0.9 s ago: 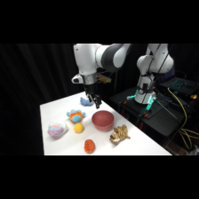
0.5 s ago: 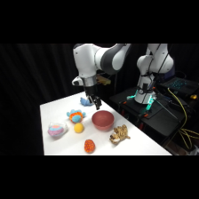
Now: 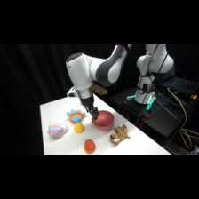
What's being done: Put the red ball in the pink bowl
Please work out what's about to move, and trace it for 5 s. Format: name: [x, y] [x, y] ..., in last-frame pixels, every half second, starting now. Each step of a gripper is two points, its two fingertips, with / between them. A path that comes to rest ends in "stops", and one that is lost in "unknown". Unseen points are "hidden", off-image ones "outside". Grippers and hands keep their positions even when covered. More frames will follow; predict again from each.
red speckled ball: [90, 146] [90, 146] [90, 146] [90, 146] [89, 144] [85, 138] [91, 129] [98, 119] [104, 113] [102, 117] [101, 119]
black robot gripper: [95, 119]/[88, 112] [92, 133]/[86, 126] [90, 145]/[86, 137] [90, 149]/[88, 142] [89, 145]/[88, 142] [85, 138]/[84, 136] [91, 129]/[90, 127] [99, 119]/[97, 117] [104, 113]/[103, 111] [105, 111]/[99, 106] [105, 110]/[97, 104]

